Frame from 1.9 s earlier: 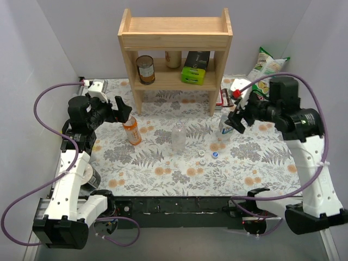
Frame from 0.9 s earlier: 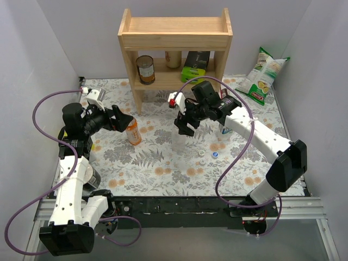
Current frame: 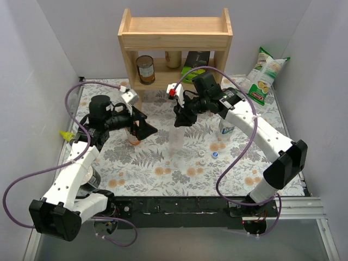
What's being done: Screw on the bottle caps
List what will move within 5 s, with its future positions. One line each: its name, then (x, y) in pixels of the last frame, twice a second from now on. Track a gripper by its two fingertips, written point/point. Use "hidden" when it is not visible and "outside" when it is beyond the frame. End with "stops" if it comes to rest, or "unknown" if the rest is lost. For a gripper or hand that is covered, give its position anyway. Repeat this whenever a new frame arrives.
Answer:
clear unlabeled plastic bottle: (177, 137) (179, 136) (174, 134) (172, 134) (170, 129) (162, 114) (157, 113) (158, 111) (159, 113) (166, 128) (170, 142)
robot's left gripper: (147, 117)/(157, 129) (162, 131)/(169, 150) (174, 135)/(178, 155) (177, 139)/(179, 152) (173, 135)/(176, 147) (163, 122)/(169, 132) (158, 124)/(164, 133) (158, 123)/(164, 132) (159, 123)/(164, 132) (169, 141)/(171, 151) (175, 158)/(176, 169)
robot's right gripper: (175, 124)/(176, 119) (184, 124)/(183, 118) (178, 123)/(177, 117) (177, 124)/(176, 118) (197, 127)/(201, 105) (214, 157)/(213, 144) (217, 156)/(215, 146) (218, 160)/(214, 150) (217, 160)/(214, 152) (207, 143)/(206, 138) (194, 156)/(191, 150)

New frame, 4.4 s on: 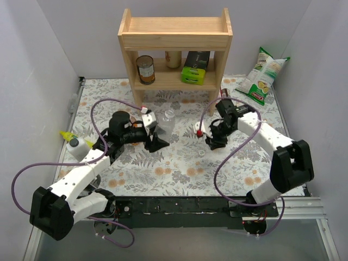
clear unlabeled plastic bottle: (165, 126) (170, 140) (174, 153) (173, 155) (172, 156) (172, 157) (172, 156) (171, 156) stops
blue bottle cap: hidden hidden (188, 147) (183, 146) hidden hidden hidden (179, 146) hidden hidden hidden
robot's left gripper: (166, 133)/(170, 143) (175, 159)/(175, 170) (175, 159)/(176, 170) (174, 161)/(175, 171) (174, 161)/(174, 172) (173, 161)/(174, 172) (172, 161)/(174, 172) (171, 160)/(173, 170) stops
robot's right gripper: (211, 149)/(210, 144) (196, 154)/(193, 147) (188, 152)/(186, 146) (183, 149)/(181, 143) (184, 151)/(181, 144) (183, 153)/(180, 147) (182, 154)/(180, 148) (179, 150)/(178, 144) (178, 150)/(178, 143) (178, 154)/(176, 143) (178, 156)/(175, 136)

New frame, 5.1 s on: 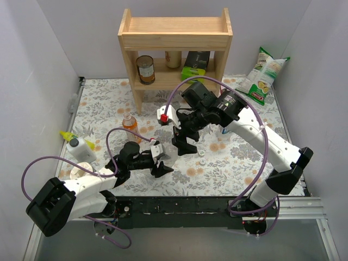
blue bottle cap: hidden (177, 143) (177, 143) hidden hidden (177, 150) (177, 150) hidden hidden hidden hidden
robot's right gripper: (178, 153)/(176, 133) (178, 139)/(179, 123) (177, 146)/(177, 132) (176, 150)/(175, 136) (177, 147)/(177, 134) (177, 147)/(177, 134) (176, 137)/(175, 122) (186, 156)/(179, 140) (183, 160)/(176, 147) (182, 154)/(176, 143) (182, 154)/(178, 146)

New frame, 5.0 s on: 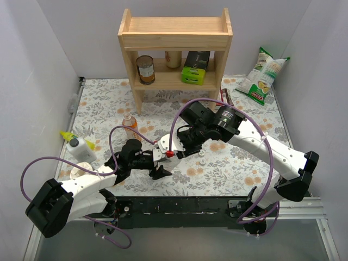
clear unlabeled plastic bottle: (169, 160) (170, 159) (167, 150) (166, 145) (167, 147) (172, 152) (172, 151) (171, 151) (171, 150) (170, 151) (171, 155)
robot's left gripper: (171, 162)/(172, 173) (170, 158)/(172, 170) (166, 148)/(170, 159) (163, 145)/(169, 154) (169, 151)/(174, 161) (174, 160)/(176, 170) (175, 161)/(177, 170) (174, 160)/(177, 169) (174, 159)/(176, 168) (174, 158)/(176, 168) (172, 161)/(173, 172)
robot's right gripper: (182, 154)/(178, 147) (181, 155)/(178, 148) (178, 146)/(177, 139) (175, 141)/(175, 132) (179, 146)/(179, 127) (181, 145)/(180, 124) (180, 154)/(175, 133) (181, 154)/(176, 133) (181, 153)/(177, 132) (180, 149)/(176, 128) (185, 152)/(178, 132)

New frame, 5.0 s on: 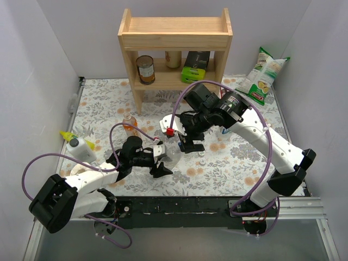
clear unlabeled plastic bottle: (171, 156) (171, 155) (171, 154) (171, 153) (169, 151) (166, 148) (165, 147) (165, 148) (165, 149) (166, 150) (169, 154)
robot's left gripper: (172, 161)/(173, 172) (172, 161)/(173, 171) (172, 161)/(173, 171) (170, 157)/(172, 167) (167, 154)/(170, 165) (161, 150)/(166, 159) (158, 149)/(163, 158) (158, 153)/(163, 161) (159, 154)/(164, 163) (161, 154)/(166, 163) (165, 157)/(169, 167)
robot's right gripper: (185, 152)/(178, 133) (184, 154)/(178, 139) (181, 150)/(179, 144) (182, 149)/(179, 143) (180, 147)/(178, 141) (175, 141)/(175, 135) (173, 139)/(175, 135) (172, 138)/(175, 134) (173, 138)/(176, 134) (172, 140)/(178, 129) (179, 138)/(178, 121)

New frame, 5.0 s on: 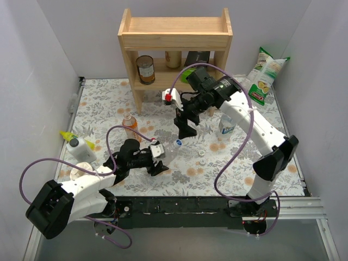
clear unlabeled plastic bottle: (169, 154) (171, 154) (172, 153) (172, 152) (171, 151) (168, 146) (164, 141) (163, 141) (168, 143) (172, 150) (173, 147)
blue bottle cap: (178, 142) (181, 144) (184, 143) (183, 143) (182, 142) (181, 141) hidden hidden (176, 130) (179, 137) (179, 134)
robot's left gripper: (165, 157)/(169, 167) (168, 158)/(170, 168) (170, 157)/(172, 168) (170, 158)/(172, 168) (168, 153)/(170, 164) (164, 145)/(168, 155) (157, 139)/(163, 148) (156, 139)/(162, 148) (165, 148)/(169, 157) (170, 156)/(172, 166) (170, 155)/(173, 164)
robot's right gripper: (179, 138)/(178, 121) (189, 151)/(181, 134) (186, 146)/(180, 136) (185, 147)/(181, 140) (185, 147)/(181, 140) (180, 139)/(178, 133) (173, 130)/(174, 126) (169, 135)/(175, 126) (186, 142)/(189, 125) (181, 145)/(177, 125) (180, 149)/(174, 130)

